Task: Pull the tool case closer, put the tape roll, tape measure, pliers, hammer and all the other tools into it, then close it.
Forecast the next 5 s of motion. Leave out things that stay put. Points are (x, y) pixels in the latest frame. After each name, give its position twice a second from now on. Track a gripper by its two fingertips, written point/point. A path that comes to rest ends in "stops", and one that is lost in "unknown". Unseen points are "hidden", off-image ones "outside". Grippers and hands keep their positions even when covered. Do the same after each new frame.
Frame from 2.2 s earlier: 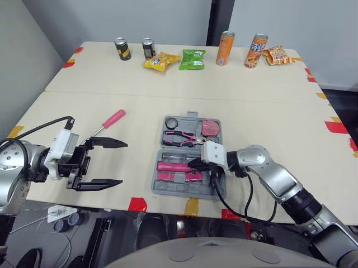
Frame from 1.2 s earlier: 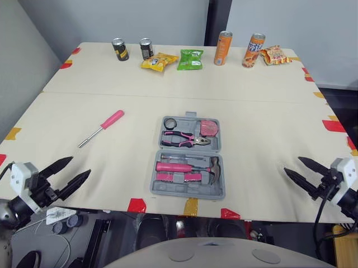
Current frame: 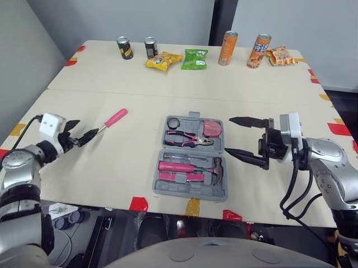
pink-handled screwdriver: (106, 125) (106, 125) (106, 125) (107, 124) (110, 123) (113, 138) (116, 142) stops
left gripper: (80, 120)/(99, 129) (91, 121)/(108, 129) (102, 121)/(117, 129) (108, 121)/(117, 127) (111, 122)/(115, 124) (114, 136)/(120, 139) (113, 134)/(131, 140) (117, 133)/(133, 144) (120, 137)/(128, 143) stops
right gripper: (229, 119)/(224, 149) (225, 119)/(221, 150) (222, 119)/(218, 151) (221, 119)/(217, 151) (221, 118)/(216, 150) (220, 121)/(217, 153) (218, 122)/(215, 155) (218, 121)/(215, 154) (217, 122)/(215, 155) (216, 122)/(214, 156) (224, 132)/(226, 165)

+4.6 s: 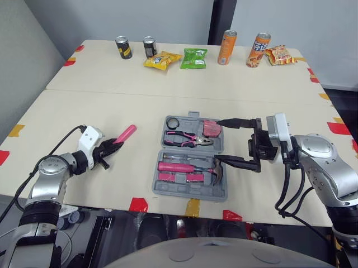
pink-handled screwdriver: (116, 141) (117, 141) (155, 158) (144, 143) (122, 138) (118, 143) (120, 149) stops
left gripper: (120, 139)/(124, 143) (123, 137)/(126, 143) (161, 153)/(164, 162) (149, 139)/(152, 145) (125, 133)/(130, 135) (120, 138)/(126, 139) (118, 141)/(128, 144) (112, 130)/(126, 143) (120, 126)/(107, 147) (120, 139)/(102, 141) (126, 143)/(108, 143)
right gripper: (216, 122)/(214, 156) (227, 134)/(229, 167) (233, 138)/(235, 171) (232, 138)/(234, 172) (230, 134)/(232, 169) (228, 134)/(231, 169) (227, 135)/(230, 170) (226, 134)/(230, 169) (223, 131)/(226, 165) (222, 129)/(224, 163) (221, 128)/(223, 162)

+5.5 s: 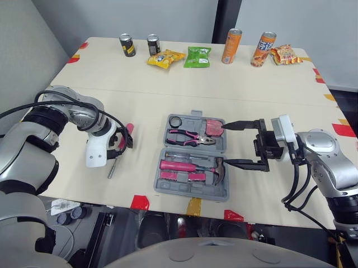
pink-handled screwdriver: (120, 149) (122, 148) (120, 146) (122, 147) (117, 140) (113, 143) (116, 154) (123, 156) stops
left gripper: (132, 147)/(115, 144) (130, 146)/(116, 143) (125, 141)/(116, 141) (126, 141)/(117, 142) (118, 136)/(118, 139) (112, 139)/(117, 143) (111, 149)/(123, 151) (114, 153)/(135, 155) (112, 150)/(136, 150) (111, 146)/(134, 145) (111, 149)/(133, 148)
right gripper: (221, 127)/(223, 161) (220, 127)/(223, 161) (219, 130)/(224, 164) (225, 131)/(228, 163) stops

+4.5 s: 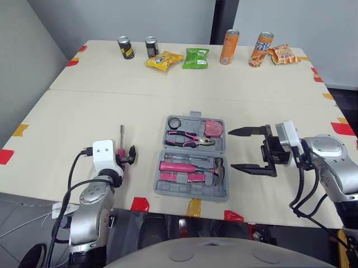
pink-handled screwdriver: (121, 156) (121, 156) (120, 156) (117, 158) (119, 158) (159, 167) (175, 178) (182, 187) (186, 188) stops
left gripper: (111, 146)/(134, 145) (111, 149)/(133, 148) (116, 151)/(125, 150) (114, 152)/(123, 152) (122, 151)/(128, 158) (160, 162)/(162, 173) (176, 173)/(176, 184) (184, 182)/(185, 193) (188, 184)/(188, 194) (190, 184)/(190, 194) (191, 179)/(191, 199)
right gripper: (228, 133)/(230, 165) (228, 132)/(230, 164) (228, 132)/(230, 164) (228, 133)/(230, 165) (230, 133)/(234, 166) (236, 138)/(240, 170) (240, 142)/(244, 174) (244, 145)/(249, 179) (249, 149)/(256, 183) stops

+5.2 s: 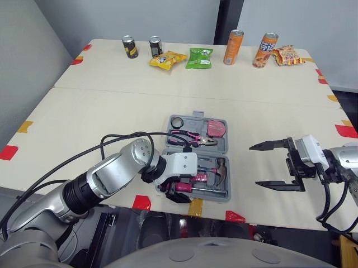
left gripper: (191, 176)/(191, 202) (191, 179)/(191, 195) (191, 182)/(191, 189) (192, 184)/(192, 186) (185, 171)/(185, 173) (165, 155)/(165, 157) (150, 145)/(150, 147) (157, 146)/(157, 147) (163, 146)/(163, 148) (166, 148)/(166, 149) (167, 150)/(167, 151)
right gripper: (249, 149)/(255, 183) (247, 148)/(253, 182) (246, 147)/(251, 181) (245, 148)/(251, 181) (243, 143)/(245, 174) (237, 147)/(237, 163) (228, 154)/(228, 155) (224, 155)/(224, 157) (222, 154)/(222, 156) stops

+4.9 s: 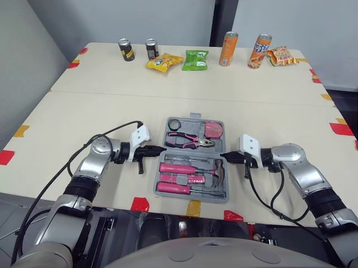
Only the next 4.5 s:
pink-handled screwdriver: (186, 190) (188, 200) (189, 206) stops
grey tool case: (192, 160) (195, 168) (196, 173) (195, 173) (195, 173) (195, 173) (195, 173) (194, 173) stops
black tape roll: (175, 125) (176, 130) (175, 134) (174, 134) (174, 134) (174, 134) (174, 134) (173, 133) (170, 133) (168, 135)
pink tape measure: (213, 130) (216, 136) (216, 139) (216, 139) (216, 139) (216, 139) (216, 139) (215, 138) (215, 138) (218, 141)
pink and black pliers: (190, 141) (192, 148) (192, 151) (191, 152) stops
pink-handled hammer: (193, 170) (195, 179) (196, 184) stops
pink bit holder: (182, 179) (184, 188) (185, 193) stops
thin clear tester screwdriver: (186, 159) (187, 167) (188, 172) stops
left gripper: (167, 149)/(167, 150) (168, 155)/(168, 157) (168, 160)/(168, 162) (167, 161)/(167, 162) (161, 160)/(160, 162) (168, 181)/(168, 183) (177, 191)/(176, 193) (178, 188)/(177, 190) (175, 189)/(175, 191) (171, 190)/(171, 192)
right gripper: (220, 155)/(220, 156) (223, 162)/(223, 163) (224, 166)/(224, 167) (226, 164)/(226, 166) (234, 155)/(234, 157) (234, 138)/(230, 144) (225, 133)/(218, 137) (218, 136)/(213, 137) (219, 138)/(215, 135) (224, 138)/(221, 135)

